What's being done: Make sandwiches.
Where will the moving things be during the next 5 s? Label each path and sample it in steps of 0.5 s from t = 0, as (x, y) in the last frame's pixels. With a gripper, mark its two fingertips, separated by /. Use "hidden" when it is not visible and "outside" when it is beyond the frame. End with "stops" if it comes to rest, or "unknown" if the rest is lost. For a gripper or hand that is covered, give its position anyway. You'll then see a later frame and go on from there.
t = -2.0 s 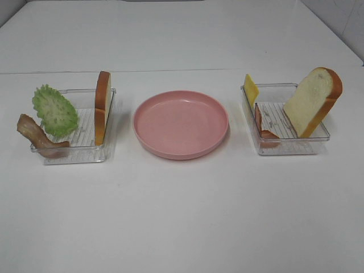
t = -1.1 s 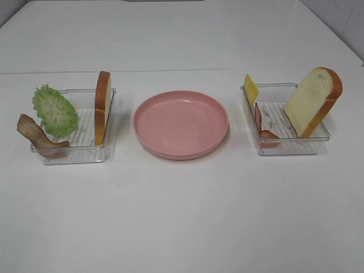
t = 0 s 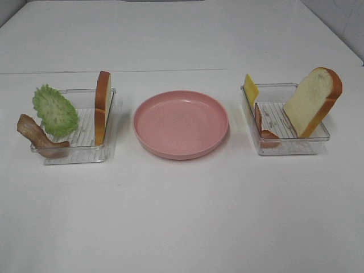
white bread slice: (103, 108) (103, 108) (103, 108) (103, 108) (103, 108) (103, 108) (102, 108) (108, 95) (118, 76) (130, 61) (178, 97)
left gripper: outside outside outside (14, 64)/(62, 58) (56, 72)/(106, 75) (74, 86)/(118, 91) (88, 92)/(111, 94) (95, 78)/(111, 79) (101, 58)/(115, 59) (109, 42)/(122, 42) (155, 82)/(167, 80)

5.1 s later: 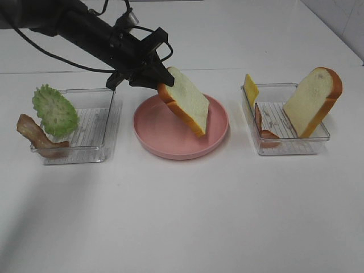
white bread slice: (185, 101) (191, 111) (194, 112) (185, 116) (180, 124) stops
green lettuce leaf: (55, 111) (55, 111) (55, 111) (55, 111) (55, 111) (55, 111) (55, 111) (55, 111) (55, 112) (56, 112) (61, 106)
left gripper: (162, 88)/(173, 85) (168, 99)/(179, 94) (171, 102)/(183, 97) (154, 103)/(184, 89) (116, 74)/(154, 64) (60, 69)/(103, 62) (19, 73)/(63, 69) (23, 89)/(61, 88) (28, 97)/(58, 97) (37, 99)/(52, 100) (47, 91)/(56, 93)

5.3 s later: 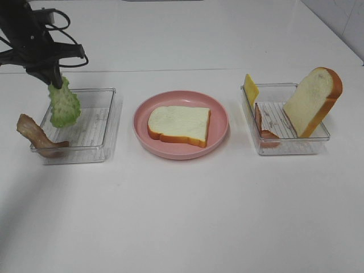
green lettuce leaf: (64, 103) (122, 48) (183, 64) (197, 101) (185, 117) (180, 120) stops
left gripper: (53, 87)/(59, 89) (110, 36)/(116, 36) (172, 53)/(178, 52) (187, 89)/(193, 88) (171, 106)/(177, 106) (149, 92)/(166, 90) (124, 61)/(157, 59) (85, 67)/(119, 65) (41, 86)/(70, 84) (0, 105)/(26, 103) (10, 118)/(39, 118)

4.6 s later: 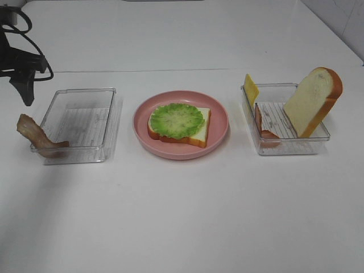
brown bacon strip: (40, 138) (40, 138) (43, 139) (50, 136) (94, 72) (162, 59) (197, 87) (183, 109) (172, 115) (167, 118) (166, 119)
left gripper: (0, 108)/(28, 106) (12, 121)/(41, 121) (30, 129)/(42, 130) (42, 124)/(47, 125) (86, 60)/(92, 59) (154, 47)/(159, 44) (188, 79)/(193, 75) (169, 105)/(174, 102) (152, 111)/(168, 106) (136, 100)/(161, 92) (81, 64)/(116, 60)

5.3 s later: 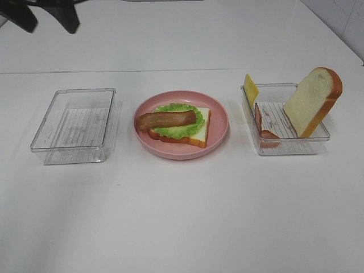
pinkish bacon strip: (264, 129) (264, 129) (264, 129) (264, 129) (264, 129) (264, 129) (264, 129) (264, 129) (264, 129) (265, 129) (265, 120)
right gripper: outside outside outside outside outside outside (335, 85)/(355, 94) (277, 81)/(316, 86) (247, 101)/(278, 102) (250, 118)/(269, 118) (259, 111)/(264, 110)

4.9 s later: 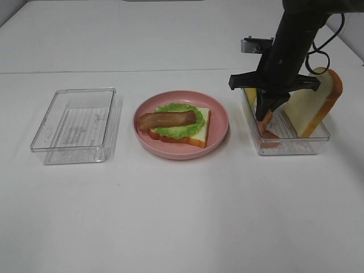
pinkish bacon strip: (266, 129) (258, 94) (197, 59) (149, 83) (160, 103) (171, 113) (176, 120) (181, 123) stops
right gripper: (259, 121)/(263, 119) (256, 84)/(261, 83) (197, 45)/(202, 46) (150, 70)/(155, 72) (169, 97)/(174, 98) (176, 102)/(192, 107) (173, 99)/(204, 111) (200, 82)/(237, 87) (229, 75)/(265, 74) (237, 86)/(267, 85) (238, 90)/(263, 89)

